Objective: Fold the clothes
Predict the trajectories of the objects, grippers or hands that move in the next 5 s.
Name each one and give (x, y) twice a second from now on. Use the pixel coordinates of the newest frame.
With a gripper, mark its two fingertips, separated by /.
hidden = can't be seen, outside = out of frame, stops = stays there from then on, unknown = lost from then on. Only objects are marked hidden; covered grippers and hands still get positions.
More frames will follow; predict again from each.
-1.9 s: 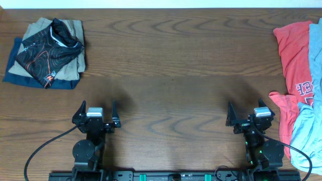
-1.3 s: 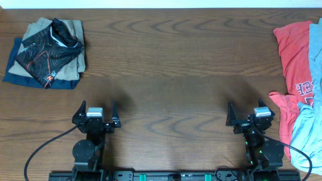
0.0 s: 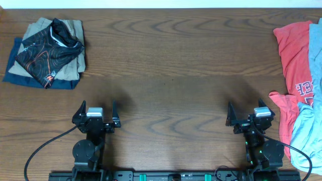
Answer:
robot's left gripper: (85, 103)/(113, 105) (85, 103)/(113, 105) (85, 104)/(113, 105) (91, 105)/(118, 107) (90, 95)/(117, 97) (92, 95)/(119, 96) stops
robot's right gripper: (230, 103)/(257, 99) (230, 103)/(257, 99) (230, 103)/(257, 99) (232, 104)/(257, 103) (239, 101)/(266, 104) (239, 85)/(265, 90) (289, 100)/(300, 111) (303, 116)/(307, 121) (295, 105)/(302, 115) (294, 108)/(301, 117) (301, 112)/(306, 120)

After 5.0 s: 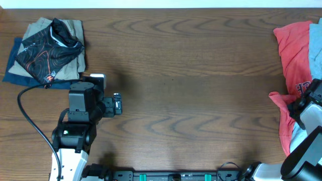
light blue t-shirt: (313, 107) (313, 107) (314, 100) (299, 76) (288, 65) (286, 68) (286, 68) (272, 71) (249, 76) (239, 78) (239, 78)
red printed t-shirt: (298, 83) (298, 83) (298, 84) (298, 88) (299, 91) (300, 92) (300, 92) (295, 92) (286, 94) (283, 95) (283, 95)
robot's left gripper: (92, 94)/(119, 96) (92, 94)/(119, 96) (92, 93)/(119, 94) (92, 93)/(119, 94) (92, 93)/(119, 94) (94, 93)/(120, 95) (94, 93)/(120, 95) (94, 92)/(120, 94) (96, 92)/(122, 94) (110, 90)/(133, 93) (136, 96)/(157, 98)
robot's right gripper: (301, 112)/(306, 120) (303, 114)/(303, 114) (321, 98)/(321, 98) (315, 62)/(315, 62) (233, 69)/(233, 69) (228, 76)/(241, 75) (226, 84)/(244, 84) (213, 83)/(213, 83) (186, 85)/(191, 81) (225, 78)/(245, 80) (247, 86)/(272, 94)

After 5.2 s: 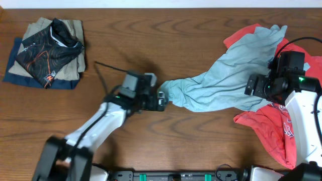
light blue t-shirt: (239, 78) (241, 78) (236, 71) (205, 54) (191, 58) (177, 62) (169, 64) stops
robot's left gripper: (151, 98)/(170, 101) (189, 97)/(193, 99) (182, 59)/(182, 59) (129, 28)/(129, 29) (96, 34)/(102, 32) (124, 77)/(143, 71) (154, 94)/(172, 92) (161, 95)/(164, 95) (158, 95)/(166, 94) (156, 94)/(167, 92) (160, 93)/(161, 93)
robot's right gripper: (247, 87)/(272, 95) (245, 89)/(269, 97) (242, 94)/(263, 101) (228, 98)/(233, 98) (231, 94)/(232, 94) (230, 95)/(235, 95) (230, 97)/(235, 97) (230, 98)/(236, 98) stops

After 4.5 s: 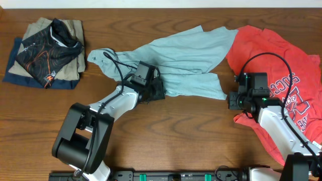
light blue t-shirt: (169, 64) (168, 64) (166, 65) (158, 68) (158, 68) (158, 68) (158, 68) (154, 71) (151, 74) (149, 75) (148, 76)
red printed t-shirt: (281, 93) (281, 93) (281, 93) (281, 93) (281, 93) (281, 93) (281, 93) (281, 93) (281, 93) (283, 96) (286, 101)
robot's left gripper: (156, 94)/(167, 92) (160, 93)/(161, 93) (141, 100)/(142, 100) (92, 97)/(101, 91) (116, 107)/(126, 103) (123, 103)/(133, 98) (133, 100)/(134, 99) (121, 115)/(122, 114) (105, 119)/(105, 119) (93, 121)/(94, 121) (92, 118)/(93, 118)
robot's right gripper: (230, 98)/(237, 98) (230, 99)/(237, 99) (232, 101)/(240, 102) (237, 101)/(246, 102) (237, 103)/(246, 104) (237, 104)/(246, 105) (237, 104)/(246, 105) (239, 106)/(242, 106) (233, 93)/(233, 93) (230, 83)/(230, 83) (284, 91)/(285, 91)

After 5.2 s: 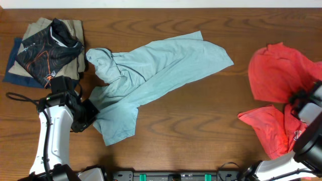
light blue t-shirt: (147, 76) (147, 76) (147, 76) (147, 76) (147, 76) (147, 76) (147, 76) (148, 77) (153, 78) (161, 77) (170, 76)
red printed t-shirt: (288, 103) (289, 105) (289, 106) (293, 110) (297, 115) (299, 118) stops
robot's left gripper: (92, 118)/(93, 118) (92, 117)/(92, 116) (92, 117)/(92, 116) (92, 116)/(92, 115) (91, 113)/(92, 113) (91, 113)/(91, 112) (91, 113)/(91, 112) (91, 113)/(91, 112) (96, 107)/(96, 107) (94, 80)/(94, 80) (87, 61)/(88, 61)
robot's right gripper: (303, 100)/(304, 101) (267, 73)/(268, 74) (245, 71)/(245, 71) (269, 72)/(270, 72) (307, 88)/(314, 93) (246, 68)/(257, 70) (217, 66)/(228, 67) (220, 61)/(220, 61) (238, 68)/(238, 68) (266, 65)/(266, 65) (300, 47)/(300, 47)

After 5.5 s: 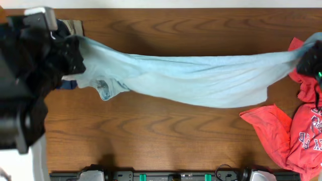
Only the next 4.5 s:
light blue t-shirt: (179, 74) (181, 59) (186, 5) (184, 23) (189, 64) (189, 70) (188, 64) (188, 61) stops
robot's left gripper: (78, 40)/(79, 40) outside outside (98, 25)/(98, 25) (118, 87)/(118, 87) (116, 110)/(117, 110) (117, 80)/(117, 80) (119, 68)/(119, 68) (116, 64)/(124, 62) (130, 79)/(139, 79)
robot's right gripper: (315, 40)/(315, 40) (285, 7)/(285, 7) outside (291, 31)/(291, 31) (271, 82)/(271, 82) (267, 108)/(267, 108) (269, 93)/(269, 93) (269, 80)/(269, 80) (264, 72)/(273, 76) (259, 88)/(265, 90)

